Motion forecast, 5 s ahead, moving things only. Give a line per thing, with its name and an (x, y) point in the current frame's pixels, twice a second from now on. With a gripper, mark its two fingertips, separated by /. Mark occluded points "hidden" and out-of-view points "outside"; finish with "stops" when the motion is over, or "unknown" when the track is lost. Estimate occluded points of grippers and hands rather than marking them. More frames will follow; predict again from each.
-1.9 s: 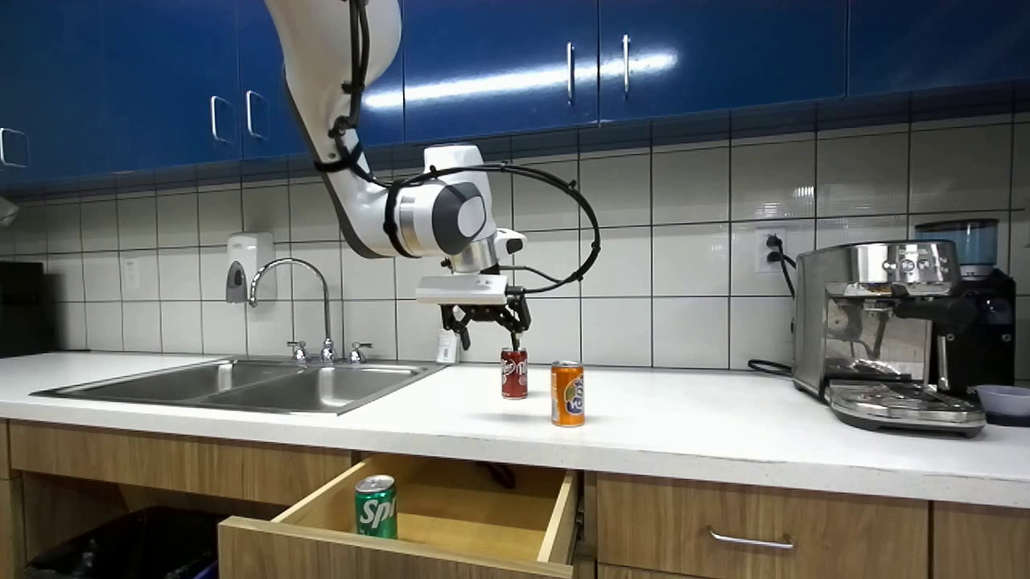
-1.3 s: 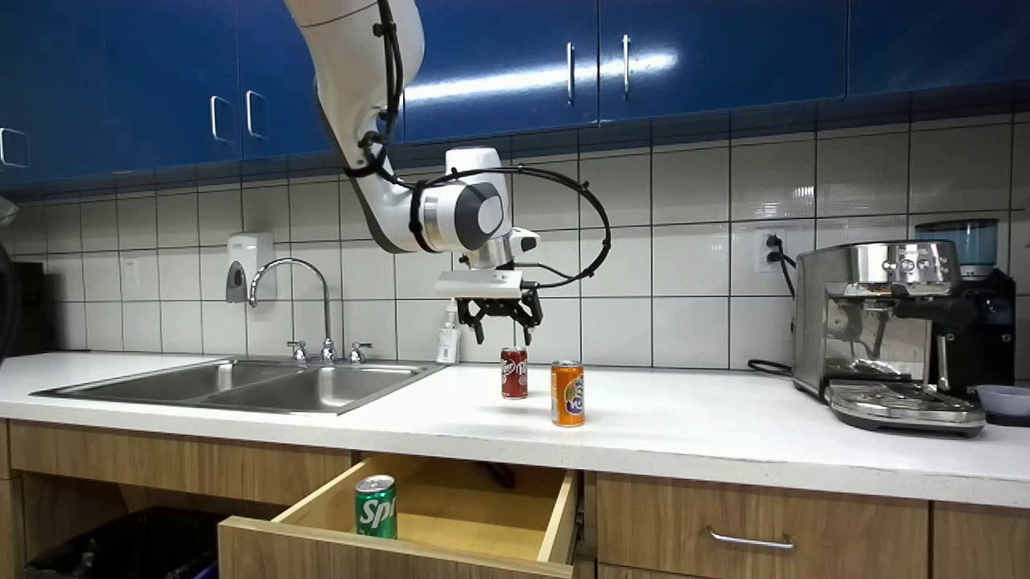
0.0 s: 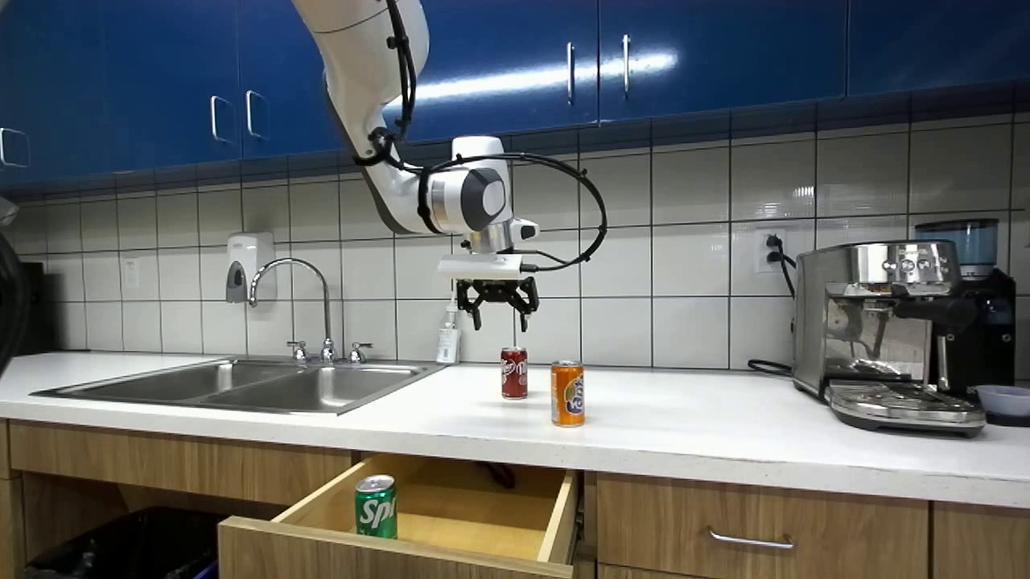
gripper: (523, 330)/(480, 330) (523, 333)/(480, 333) (531, 350)/(488, 350) (528, 351)/(487, 350) (530, 350)/(490, 350) (533, 354)/(494, 354) (531, 357)/(498, 357) (528, 358)/(502, 358) (529, 355)/(503, 355) (529, 343)/(503, 343) (529, 338)/(502, 338)

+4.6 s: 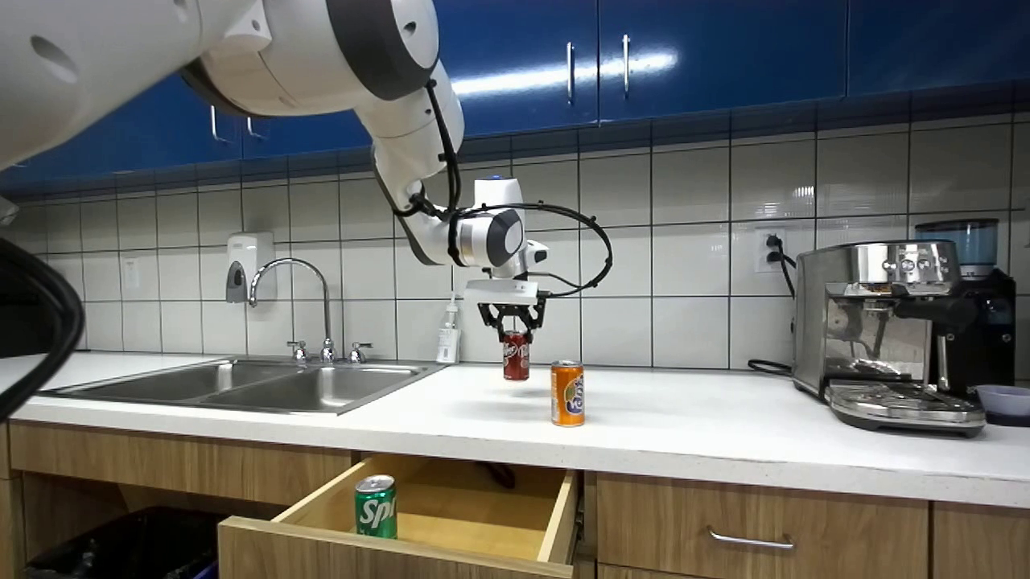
red Dr Pepper can: (517, 357) (513, 356) (507, 357) (501, 358) (487, 365) (472, 371) (455, 377) (448, 384) (441, 392) (437, 403) (434, 415)
gripper: (529, 341)/(504, 341) (528, 338)/(502, 338) (524, 341)/(497, 342) (516, 340)/(487, 341) (502, 349)/(472, 349) (487, 352)/(455, 353) (470, 358)/(437, 357) (466, 362)/(432, 363) (459, 369)/(424, 369) (455, 379)/(419, 379) (454, 391)/(417, 391)

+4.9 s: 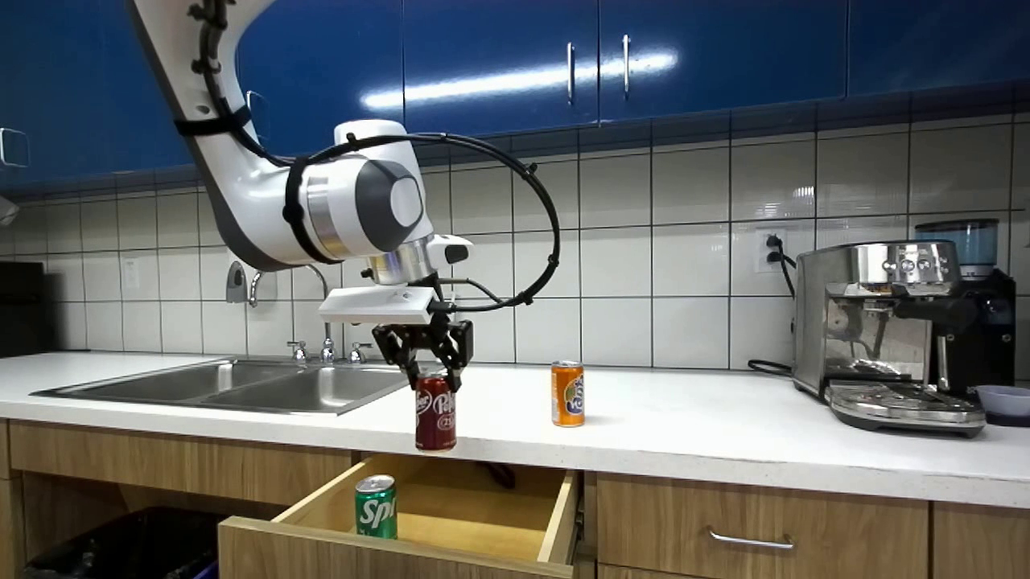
red Dr Pepper can: (435, 412) (432, 424) (435, 432) (439, 438) (438, 453) (437, 468) (436, 483) (438, 494) (438, 502) (435, 512) (433, 519)
gripper: (455, 388)/(418, 388) (452, 398)/(415, 397) (452, 411)/(414, 410) (459, 411)/(421, 411) (457, 425)/(419, 426) (457, 441)/(419, 442) (455, 458)/(417, 458) (457, 467)/(419, 467) (457, 475)/(418, 476) (449, 489)/(411, 490) (453, 496)/(415, 496)

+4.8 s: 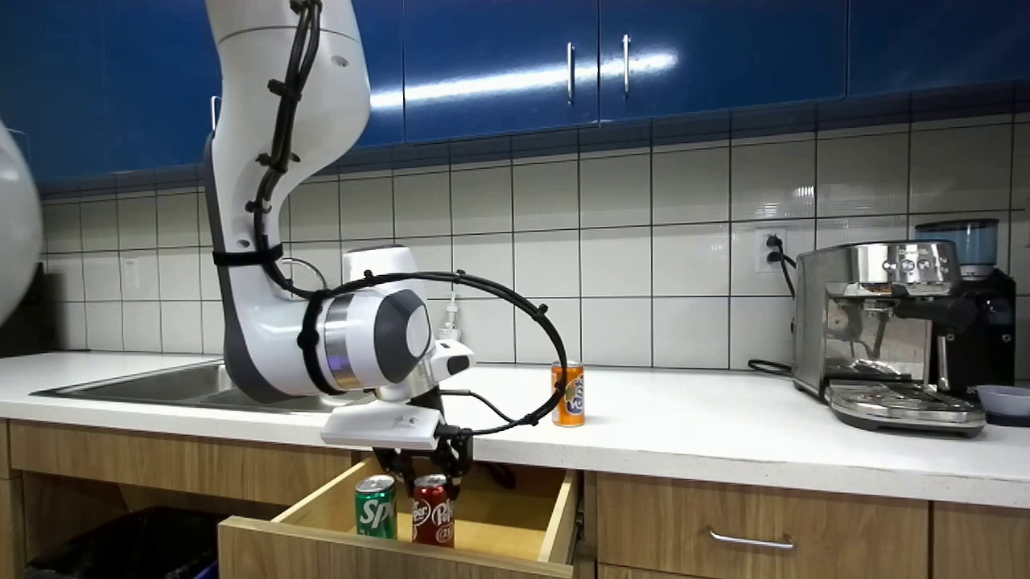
gripper: (451, 494)/(413, 494) (453, 501)/(414, 501) (461, 489)/(405, 489) (463, 467)/(408, 467) (463, 437)/(408, 437) (468, 406)/(416, 403) (486, 380)/(437, 374) (506, 362)/(459, 354) (532, 350)/(487, 342) (545, 349)/(501, 343) (546, 350)/(501, 344)

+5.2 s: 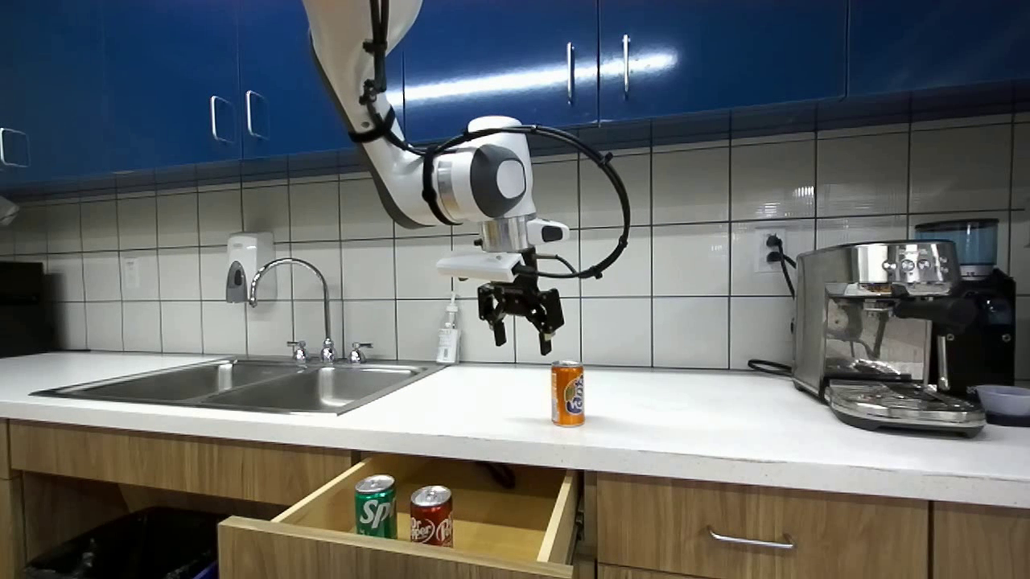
orange Fanta can: (566, 394) (566, 394) (566, 394) (566, 394) (566, 394) (566, 394) (569, 394) (571, 394) (578, 381) (571, 375) (555, 376)
gripper: (546, 353)/(502, 346) (549, 361)/(509, 352) (567, 365)/(530, 355) (579, 370)/(543, 360) (583, 376)/(546, 368) (587, 381)/(550, 372) (582, 384)/(556, 378) (582, 384)/(558, 378) (591, 373)/(566, 367) (587, 362)/(563, 356) (571, 364)/(547, 358)

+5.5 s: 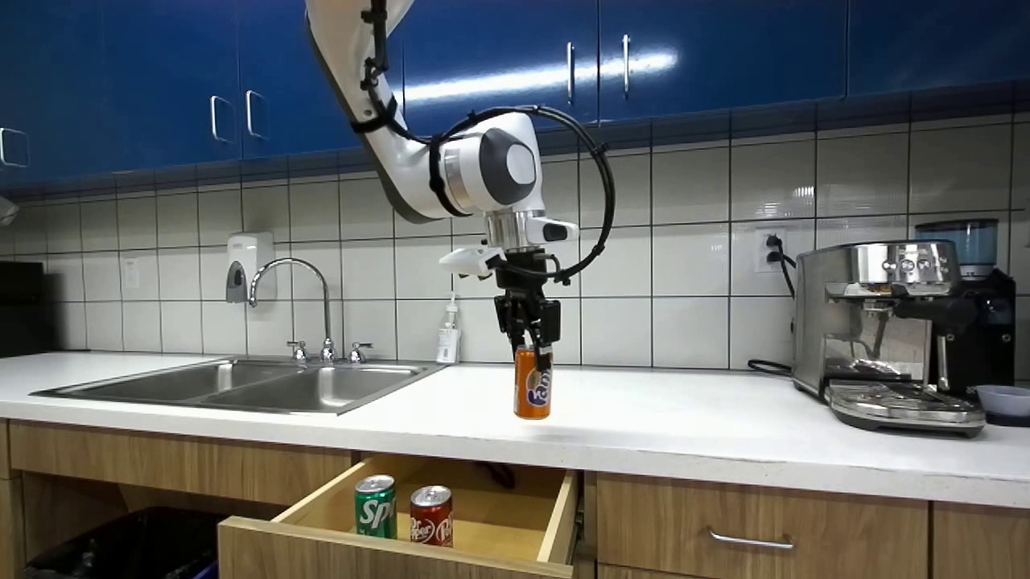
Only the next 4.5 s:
orange Fanta can: (533, 383) (511, 398) (500, 412) (491, 433) (485, 453) (487, 466) (490, 478) (497, 490) (500, 500) (500, 509)
gripper: (544, 370)/(521, 363) (520, 386)/(500, 377) (510, 401)/(490, 390) (500, 419)/(481, 408) (495, 439)/(475, 427) (492, 452)/(472, 438) (497, 465)/(477, 449) (505, 480)/(484, 463) (508, 491)/(487, 474) (508, 501)/(488, 482)

